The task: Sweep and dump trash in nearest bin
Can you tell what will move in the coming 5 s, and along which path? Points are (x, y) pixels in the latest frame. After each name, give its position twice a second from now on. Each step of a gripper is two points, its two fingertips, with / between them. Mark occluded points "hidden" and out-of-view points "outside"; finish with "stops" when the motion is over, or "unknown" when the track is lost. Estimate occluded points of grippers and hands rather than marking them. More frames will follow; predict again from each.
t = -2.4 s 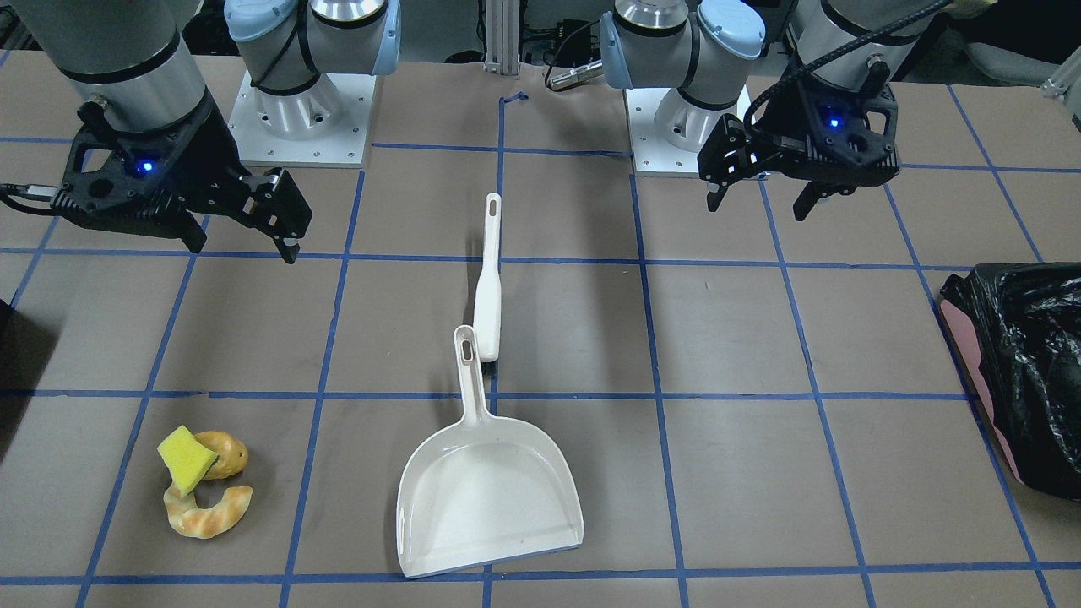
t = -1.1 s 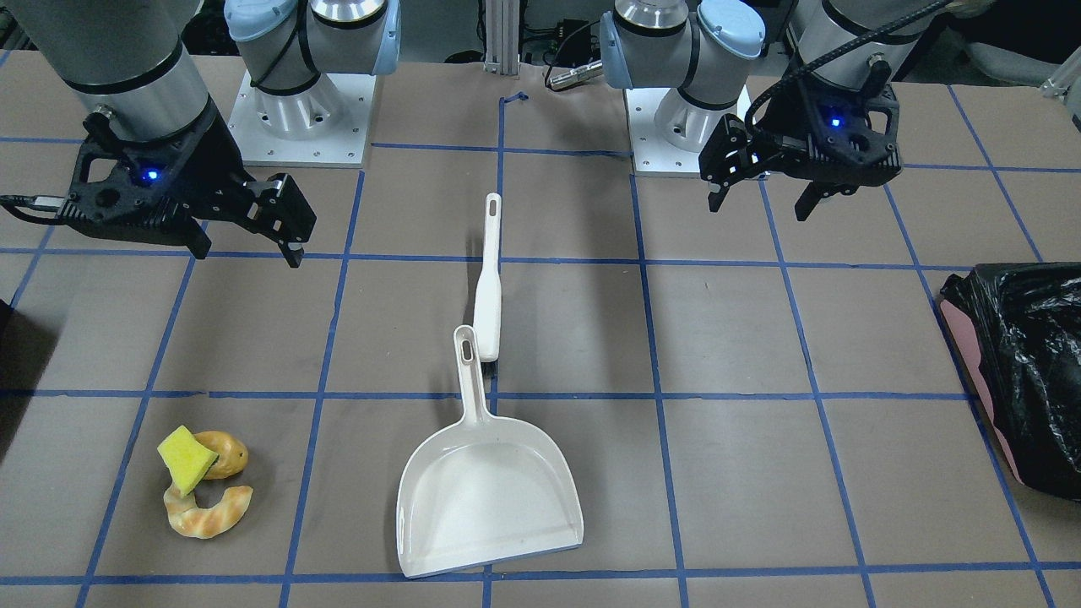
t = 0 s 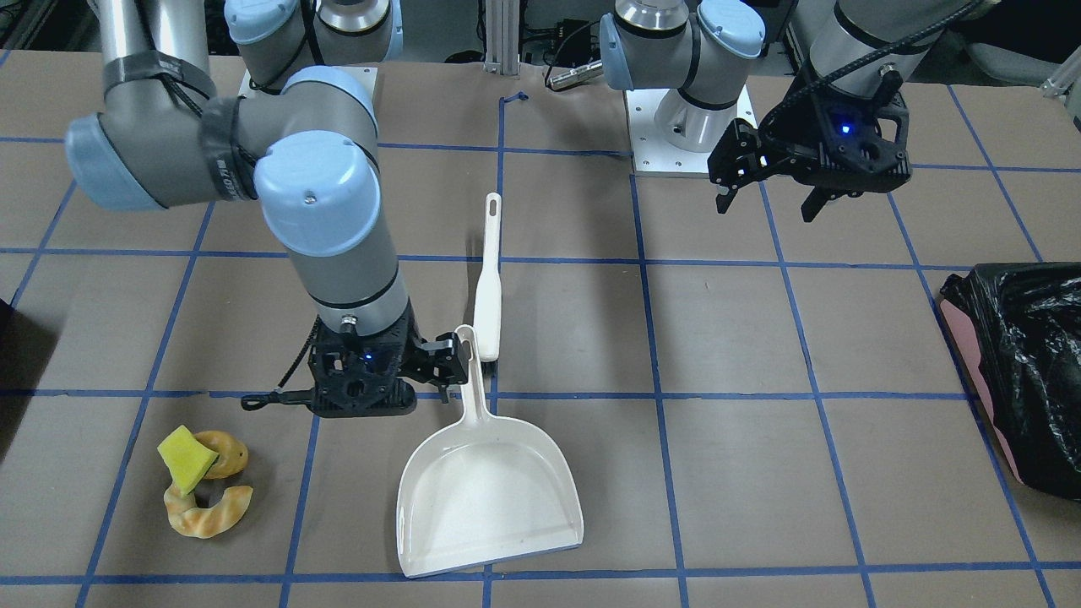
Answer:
white dustpan: (488, 478) (488, 478) (488, 478) (488, 478) (489, 478) (492, 479) (439, 481) (320, 485) (200, 488) (139, 462) (92, 436)
robot's left gripper: (801, 217)/(723, 210) (783, 217)/(708, 209) (762, 214)/(690, 206) (718, 206)/(648, 194) (670, 195)/(603, 186) (624, 198)/(560, 191) (590, 203)/(530, 197) (563, 201)/(505, 198) (537, 213)/(480, 210) (520, 220)/(467, 216) (513, 218)/(469, 214)
robot's right gripper: (442, 395)/(365, 398) (501, 374)/(433, 384) (497, 362)/(441, 375) (493, 362)/(442, 374) (492, 363)/(444, 374) (483, 367)/(455, 374) (476, 376)/(453, 380) (362, 385)/(335, 391) (186, 358)/(153, 368) (65, 347)/(31, 363) (2, 327)/outside

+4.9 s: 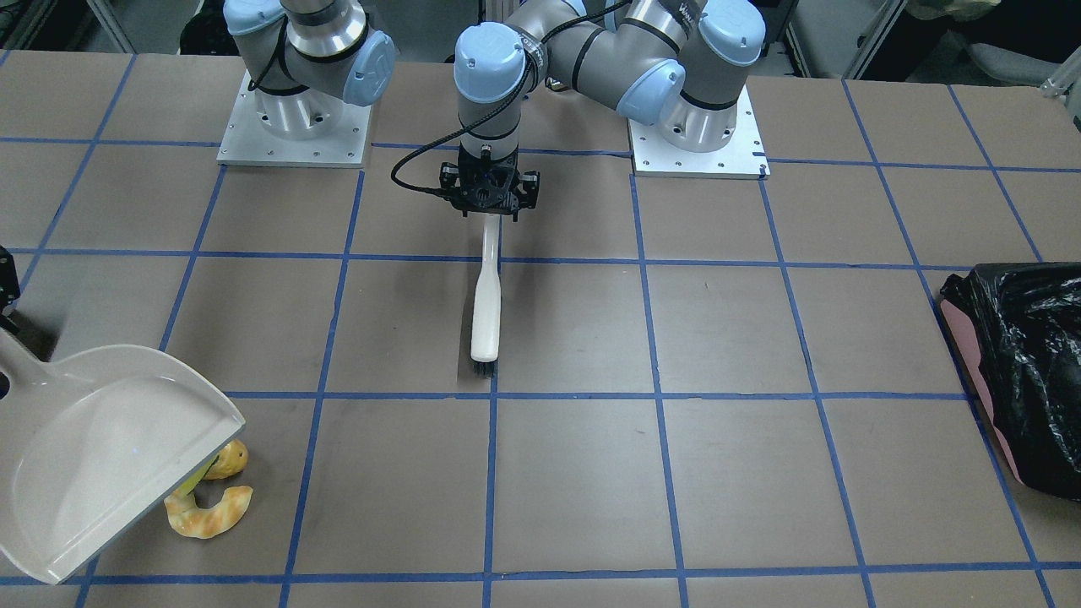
white dustpan: (98, 443) (76, 421) (61, 410) (63, 421) (64, 431) (69, 437) (74, 441) (80, 446) (91, 451) (103, 456) (108, 456)
white hand brush: (488, 287) (485, 289) (474, 306) (447, 352) (420, 398) (378, 429) (332, 457) (287, 485) (263, 481) (246, 468) (211, 457)
round brown potato: (218, 454) (218, 454) (218, 454) (218, 454) (218, 454) (218, 454) (218, 454) (218, 454) (210, 453) (199, 452) (176, 441)
curved croissant: (208, 513) (208, 513) (208, 513) (208, 513) (208, 513) (208, 513) (208, 513) (208, 513) (201, 515) (191, 517) (184, 517)
robot's left gripper: (515, 218)/(467, 214) (507, 218)/(473, 214) (500, 223)/(483, 222) (476, 242)/(458, 241) (427, 295)/(407, 296) (367, 367)/(346, 368) (321, 393)/(299, 393) (300, 388)/(278, 388) (294, 373)/(273, 374) (272, 361)/(251, 361) (228, 356)/(206, 356)
robot's right gripper: (16, 333)/outside outside outside outside outside outside outside outside outside outside outside

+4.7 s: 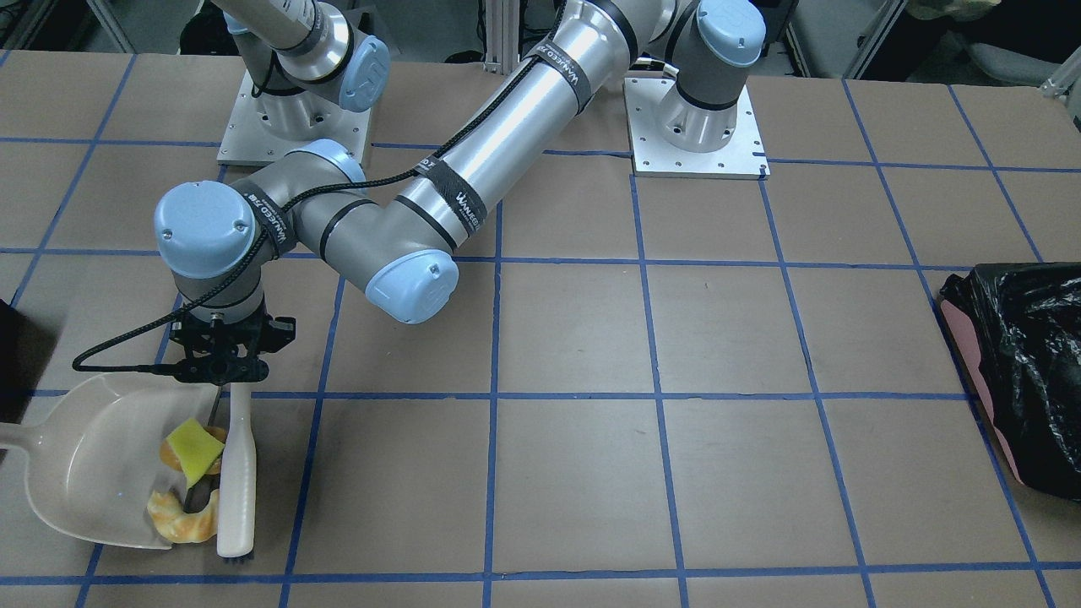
white dustpan: (108, 458) (108, 455) (109, 454) (111, 454) (114, 454) (122, 452) (129, 449) (124, 447) (117, 444) (95, 427) (50, 387)
white hand brush: (238, 463) (191, 453) (188, 459) (215, 474) (237, 490) (231, 508) (225, 525) (251, 526) (280, 526) (332, 487) (420, 390)
yellow sponge: (194, 449) (147, 457) (128, 457) (127, 453) (127, 449) (133, 448) (140, 446) (135, 443) (129, 439) (103, 430) (46, 412)
round brown potato: (194, 451) (161, 434) (150, 426) (152, 423) (154, 420) (159, 418) (163, 416) (160, 412) (155, 408) (127, 394) (66, 364)
curved croissant: (187, 519) (181, 516) (179, 516) (180, 516) (181, 516) (183, 511) (186, 506) (171, 496) (155, 486) (145, 480) hidden
robot's left gripper: (254, 359)/(232, 359) (209, 352)/(186, 352) (176, 338)/(152, 338) (221, 334)/(197, 332) (271, 384)/(249, 383) (272, 420)/(250, 418) (255, 416)/(234, 416) (213, 379)/(190, 379) (244, 377)/(220, 375) (365, 376)/(342, 374) (461, 280)/(441, 278)
robot's right gripper: outside outside outside outside outside (3, 424)/outside (8, 426)/outside (8, 427)/outside (5, 425)/outside outside outside

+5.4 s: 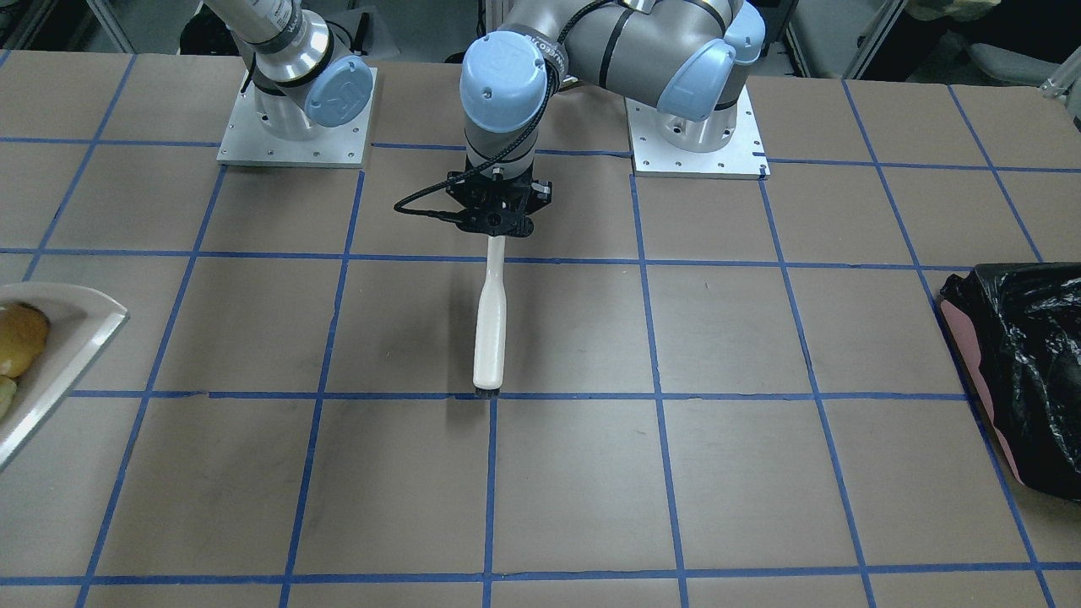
white hand brush: (492, 311) (493, 304) (495, 296) (497, 289) stops
robot's left gripper: (508, 219)/(489, 218) (513, 204)/(496, 202) (515, 208)/(498, 205) (520, 212)/(503, 210) (523, 214)/(506, 212) (523, 216)/(506, 214) (529, 219)/(493, 213) (541, 229)/(476, 220) (662, 268)/(584, 269) (775, 291)/(696, 296) (791, 284)/(712, 285)

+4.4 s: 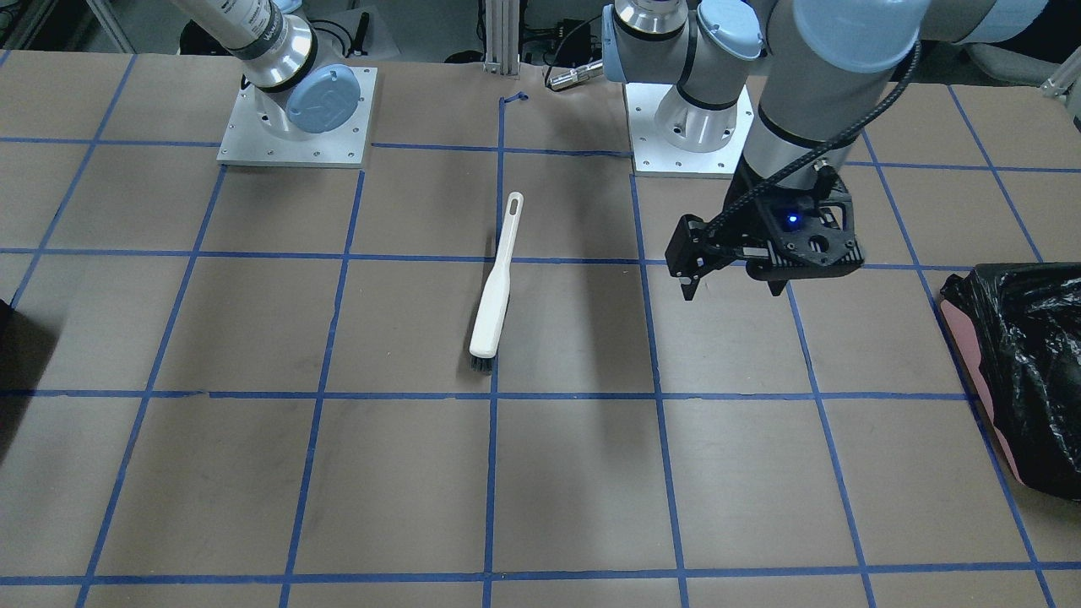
white dustpan: hidden hidden (47, 503) (137, 519) (309, 544) (426, 535) (478, 511) (503, 483) (501, 480) stops
robot's left gripper: (766, 290)/(687, 296) (793, 286)/(713, 287) (781, 275)/(703, 274) (774, 268)/(697, 267) (771, 266)/(694, 265) (772, 266)/(695, 265) (772, 265)/(695, 263) (770, 265)/(693, 263) (758, 271)/(683, 267) (756, 272)/(680, 266) (761, 256)/(683, 245)
robot's right gripper: outside outside outside (28, 418)/outside (268, 415)/(237, 428) (428, 400)/(401, 405) (507, 391)/(483, 393) (506, 371)/(483, 373) (498, 352)/(475, 354) (501, 361)/(478, 363) (501, 365)/(477, 366)

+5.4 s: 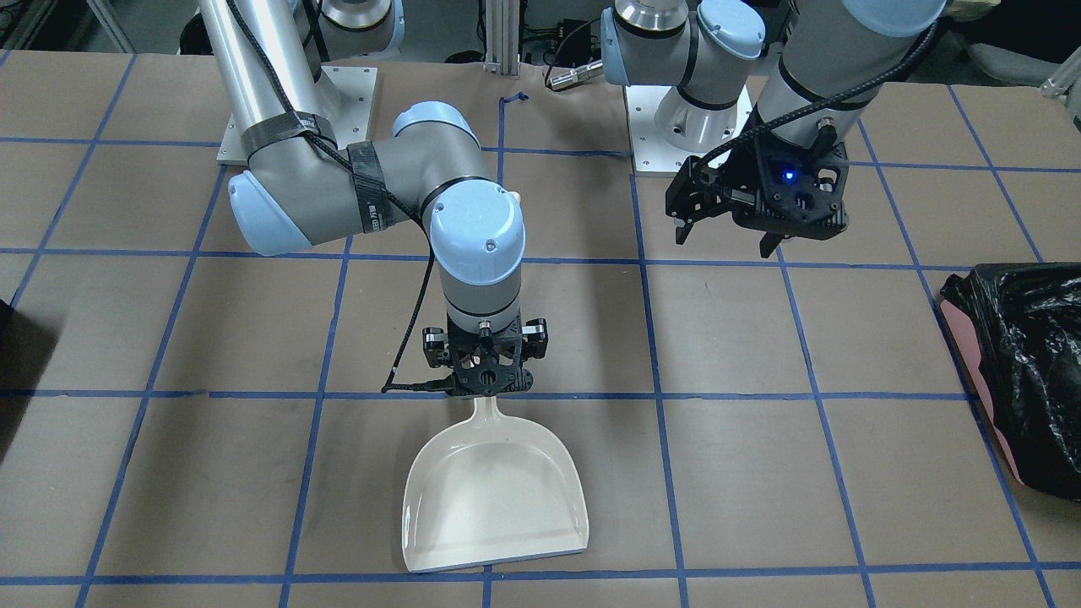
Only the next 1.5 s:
robot's right gripper: (516, 364)/(461, 368) (501, 365)/(433, 369) (409, 360)/(331, 366) (333, 297)/(247, 305)

